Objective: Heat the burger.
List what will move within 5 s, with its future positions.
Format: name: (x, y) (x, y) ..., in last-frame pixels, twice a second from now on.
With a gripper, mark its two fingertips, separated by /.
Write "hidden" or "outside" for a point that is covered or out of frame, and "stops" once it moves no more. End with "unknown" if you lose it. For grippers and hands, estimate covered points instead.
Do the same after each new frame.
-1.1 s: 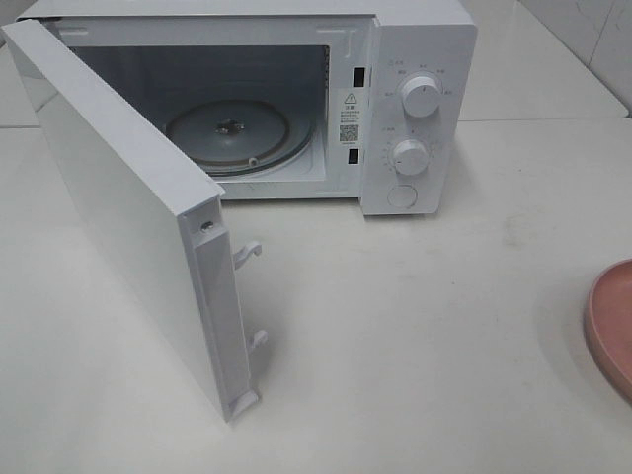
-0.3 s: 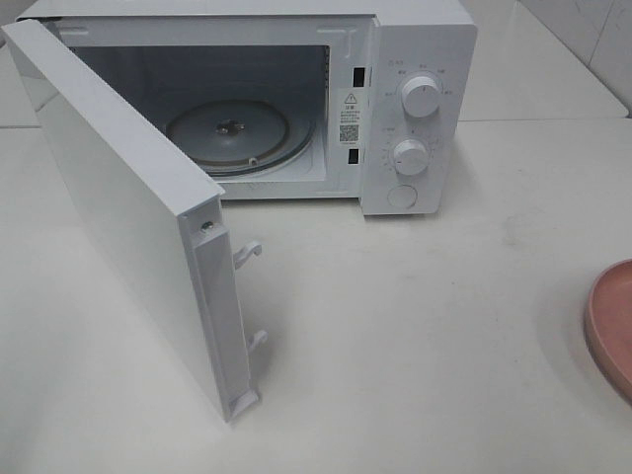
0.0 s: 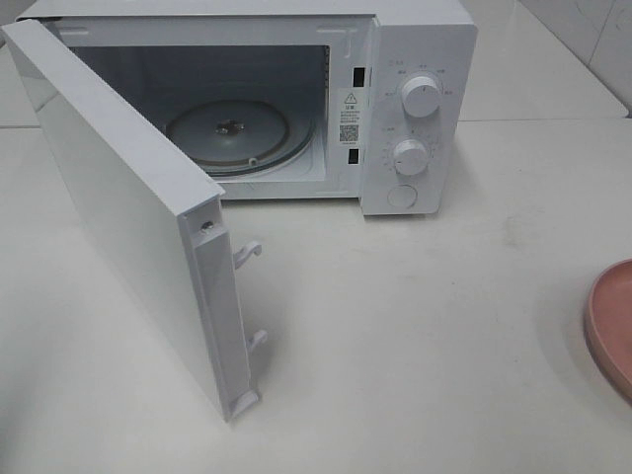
white microwave door: (138, 209) (138, 209) (138, 209) (138, 209) (162, 187) (196, 154) (204, 138) (205, 129) (205, 120) stops
black robot gripper: outside outside outside (81, 176)/(93, 226) (122, 174)/(137, 221) (189, 166)/(213, 207) (253, 138)/(291, 175) (297, 128)/(339, 161) (341, 118)/(387, 146) (324, 118)/(369, 149) (299, 110)/(346, 135)

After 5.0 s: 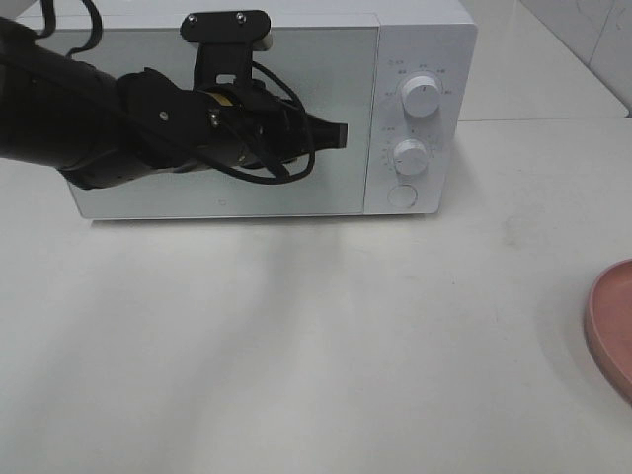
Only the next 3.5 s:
black robot gripper: (299, 110)/(346, 135) (299, 202)/(316, 247) (206, 250)/(243, 294) (65, 240)/(160, 264) outside outside outside outside

